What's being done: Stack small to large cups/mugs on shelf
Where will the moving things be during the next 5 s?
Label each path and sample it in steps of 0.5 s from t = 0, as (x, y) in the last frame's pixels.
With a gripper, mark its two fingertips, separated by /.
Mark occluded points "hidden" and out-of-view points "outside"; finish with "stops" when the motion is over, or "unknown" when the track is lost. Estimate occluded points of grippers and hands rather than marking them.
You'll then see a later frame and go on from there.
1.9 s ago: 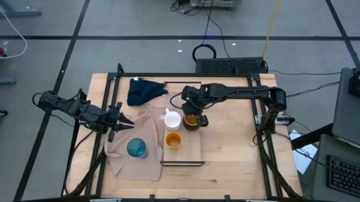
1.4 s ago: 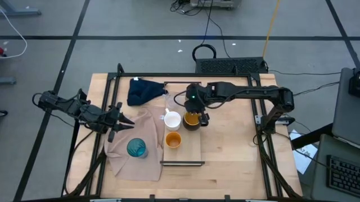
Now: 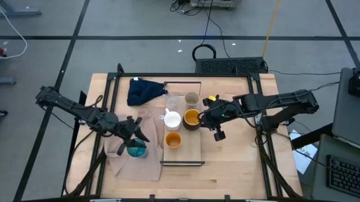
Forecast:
robot's left gripper: (149, 142)/(147, 147) (140, 140)/(139, 148) (129, 138)/(130, 144) (130, 142)/(132, 147) (125, 141)/(127, 146) (129, 143)/(132, 148) (130, 143)/(133, 148) (131, 145)/(133, 149) (131, 148)/(131, 149) (128, 147)/(128, 147) (134, 135)/(134, 135)

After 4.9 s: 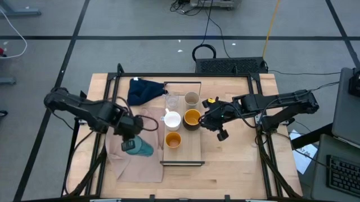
teal translucent cup: (139, 146) (139, 136) (143, 129) (150, 123) (157, 118) (160, 116) stops
robot's left gripper: (134, 138)/(134, 138) (132, 123)/(132, 123) (132, 121)/(132, 121) (138, 114)/(138, 114) (150, 106)/(150, 106) (152, 106)/(152, 106) (155, 105)/(155, 105) (156, 104)/(156, 104) (158, 104)/(158, 104) stops
robot's right gripper: (203, 126)/(201, 122) (196, 123)/(194, 116) (180, 120)/(177, 105) (178, 122)/(177, 105) (178, 130)/(176, 112) (175, 124)/(175, 106) (172, 123)/(171, 105) (169, 126)/(167, 109) (168, 127)/(166, 110) stops

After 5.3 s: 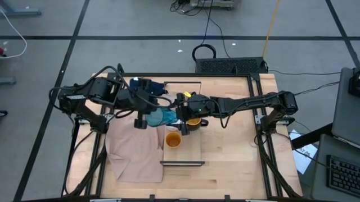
teal translucent cup: (161, 117) (161, 117) (161, 117) (160, 116) (161, 116) (162, 117) (186, 100) (213, 104) (215, 116) (213, 128) (208, 131)
robot's left gripper: (159, 103)/(159, 104) (161, 100)/(160, 104) (162, 97)/(161, 104) (159, 91)/(158, 101) (159, 92)/(158, 102) (152, 84)/(152, 95) (135, 82)/(136, 92) (132, 88)/(132, 95) (131, 85)/(132, 93) (135, 85)/(136, 92) (136, 85)/(137, 92)
robot's right gripper: (167, 125)/(165, 111) (167, 126)/(165, 111) (167, 125)/(165, 111) (166, 125)/(165, 110) (166, 125)/(165, 110) (168, 125)/(166, 111) (187, 109)/(188, 93) (212, 115)/(214, 100) (211, 130)/(211, 116) (208, 139)/(208, 125) (203, 143)/(203, 129)

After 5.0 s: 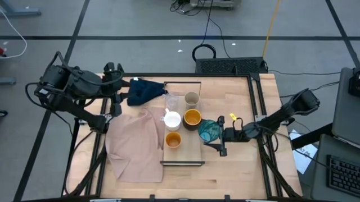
teal translucent cup: (209, 131) (205, 134) (199, 139) (196, 143) (194, 145) (193, 145) (193, 145) (197, 144) stops
robot's right gripper: (203, 142)/(203, 129) (200, 145)/(199, 132) (196, 150)/(195, 136) (194, 154)/(193, 141) (192, 154)/(191, 142) (192, 155)/(191, 142) (192, 155)/(191, 142) (192, 155)/(191, 141) (192, 156)/(191, 140) (194, 155)/(193, 140) (198, 154)/(197, 138)

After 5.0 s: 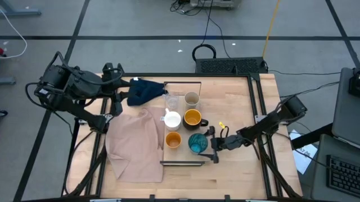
robot's right gripper: (198, 154)/(197, 138) (201, 154)/(199, 138) (203, 153)/(201, 138) (207, 152)/(206, 142) (206, 148)/(206, 147) (205, 148)/(205, 148) (204, 148)/(204, 148) (202, 148)/(202, 148) (209, 146)/(209, 146) (234, 148)/(234, 148) (232, 136)/(232, 136)

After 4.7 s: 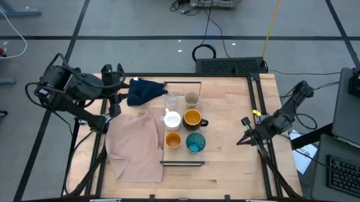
robot's left gripper: (133, 87)/(134, 94) (132, 88)/(133, 95) (132, 88)/(133, 95) (132, 88)/(133, 95) (131, 89)/(133, 95) (131, 89)/(133, 95) (131, 89)/(133, 95) (123, 88)/(125, 95) (125, 107)/(124, 113) (135, 129)/(133, 135) (140, 125)/(139, 131)
robot's right gripper: (237, 144)/(237, 144) (230, 129)/(230, 129) (226, 120)/(226, 120) (226, 125)/(226, 125) (226, 125)/(226, 125) (225, 124)/(225, 124) (224, 121)/(224, 121) stops

